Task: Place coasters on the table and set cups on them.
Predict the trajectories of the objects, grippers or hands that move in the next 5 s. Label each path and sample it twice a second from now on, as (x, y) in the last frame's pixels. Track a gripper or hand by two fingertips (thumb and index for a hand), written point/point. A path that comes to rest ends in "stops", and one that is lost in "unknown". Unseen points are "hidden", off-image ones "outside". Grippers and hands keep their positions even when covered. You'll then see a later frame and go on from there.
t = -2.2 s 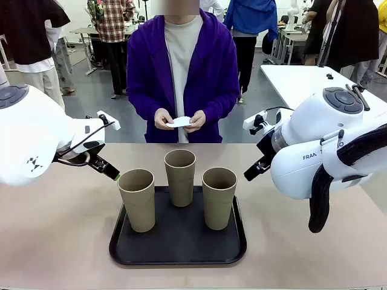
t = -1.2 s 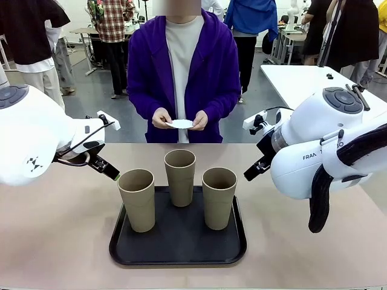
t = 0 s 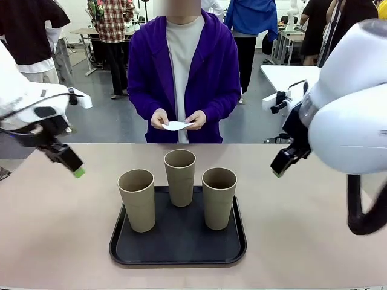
white scalloped coaster: (176, 126) (178, 126) (178, 126) (178, 125) (170, 126) (157, 126) (144, 127) (83, 149) (62, 168) stops
hand on the left: (167, 124)/(169, 127) (169, 124)/(171, 128) (169, 124)/(171, 128) (169, 123)/(171, 127) (160, 124)/(163, 127) (147, 124)/(150, 128) (133, 125)/(138, 128) (78, 144)/(73, 143) (58, 162)/(50, 160) (141, 130)/(139, 137) (162, 123)/(162, 130)
hand on the right: (186, 121)/(184, 127) (187, 123)/(187, 129) (186, 123)/(187, 128) (187, 123)/(187, 128) (187, 123)/(187, 128) (187, 123)/(186, 128) (188, 123)/(185, 129) (190, 124)/(186, 129) (190, 124)/(186, 129) (186, 123)/(183, 128) (180, 124)/(177, 128)
robot's left gripper: (82, 172)/(61, 157) (65, 178)/(44, 163) (69, 170)/(51, 163) (25, 158)/(39, 171) outside (0, 144)/(3, 173) stops
robot's right gripper: (298, 156)/(275, 173) (318, 162)/(291, 181) (310, 165)/(288, 168) (325, 178)/(324, 155) (344, 191)/(345, 165) (359, 185)/(361, 159) stops

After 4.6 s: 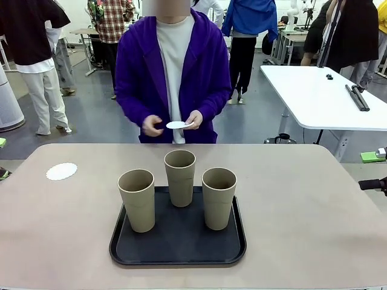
white scalloped coaster: (180, 125) (172, 125) (169, 127) (176, 129) (183, 129) stops
white scalloped coaster: (180, 125) (172, 125) (169, 127) (176, 129) (184, 129) stops
hand on the left: (161, 121)/(162, 131) (162, 124)/(162, 129) (162, 127)/(163, 130) (170, 127)/(169, 132) (176, 127)/(175, 132) stops
hand on the right: (186, 123)/(183, 128) (178, 124)/(175, 129) (176, 125)/(173, 129) (185, 127)/(182, 132) (193, 127)/(191, 132) stops
robot's left gripper: (2, 145)/(4, 174) (2, 145)/(4, 174) (4, 145)/(6, 172) (37, 161)/(34, 164) (63, 197)/(63, 176) (68, 198)/(67, 176) (74, 191)/(75, 171) (87, 186)/(97, 168) (88, 200)/(104, 178) (86, 201)/(102, 179) (86, 205)/(103, 184)

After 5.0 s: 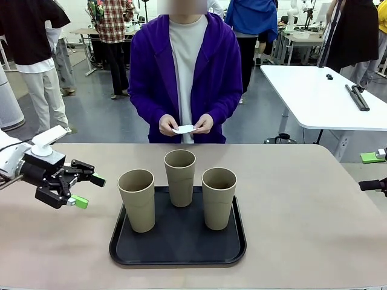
tall beige cup: (138, 200) (138, 200) (138, 200) (138, 200) (138, 200) (138, 200) (139, 201) (140, 202) (130, 175) (121, 148) (115, 131)
robot's left gripper: (86, 205)/(103, 184) (96, 205)/(110, 185) (106, 209)/(118, 190) (115, 211)/(128, 192) (123, 211)/(136, 192) (129, 217)/(142, 198) (135, 222)/(149, 202) (147, 220)/(153, 210) (142, 219)/(153, 202) (127, 178)/(137, 162) (116, 146)/(128, 131)

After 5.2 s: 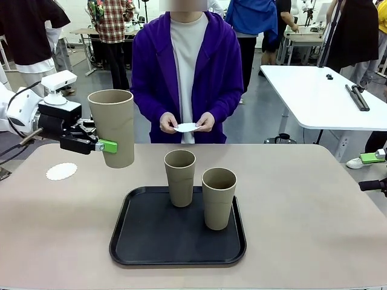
tall beige cup: (113, 127) (90, 121) (42, 106) (15, 97) (16, 99) (21, 107) (31, 123) (39, 135) (44, 137) (44, 139) (45, 143)
robot's left gripper: (117, 148)/(129, 133) (91, 138)/(99, 125) (30, 113)/(31, 105) (32, 110)/(33, 105) (29, 111)/(29, 105) (35, 120)/(36, 113) (44, 139)/(48, 130) (49, 149)/(52, 138) (52, 151)/(54, 141) (53, 153)/(55, 143) (53, 157)/(57, 145)

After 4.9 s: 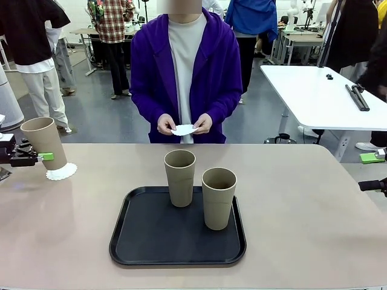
tall beige cup: (45, 143) (48, 147) (52, 149) stops
white scalloped coaster: (185, 130) (185, 130) (185, 130) (184, 130) (184, 129) (184, 129) (184, 128) (185, 128) (188, 126) (191, 125) (188, 126)
hand on the left: (175, 129)/(174, 133) (175, 129)/(174, 133) (175, 129)/(174, 133) (175, 129)/(174, 133) (174, 129)/(174, 133) (174, 128)/(174, 132) (175, 128)/(174, 132) (176, 127)/(175, 131) (179, 126)/(178, 129) (181, 124)/(181, 128) (177, 125)/(177, 129)
robot's left gripper: (53, 157)/(57, 145) (57, 161)/(60, 149) (60, 164)/(63, 153) (61, 164)/(64, 153) (59, 165)/(63, 152) (59, 165)/(62, 152) (56, 170)/(61, 157) (46, 173)/(51, 159) (24, 166)/(30, 151) (1, 153)/(5, 136) outside

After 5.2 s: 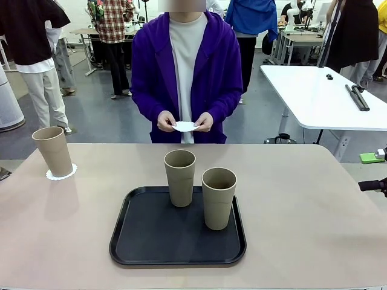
white scalloped coaster: (186, 126) (185, 126) (183, 126) (184, 127) (183, 126) (183, 127) (183, 127) (183, 127) (183, 127) (182, 128) (169, 127)
hand on the left: (175, 125)/(175, 129) (175, 124)/(175, 129) (175, 125)/(174, 129) (175, 126)/(174, 129) (175, 126)/(174, 129) (175, 126)/(174, 129) (174, 125)/(174, 129) (175, 125)/(174, 129) (176, 126)/(174, 129) (174, 126)/(173, 130) (162, 124)/(167, 129)

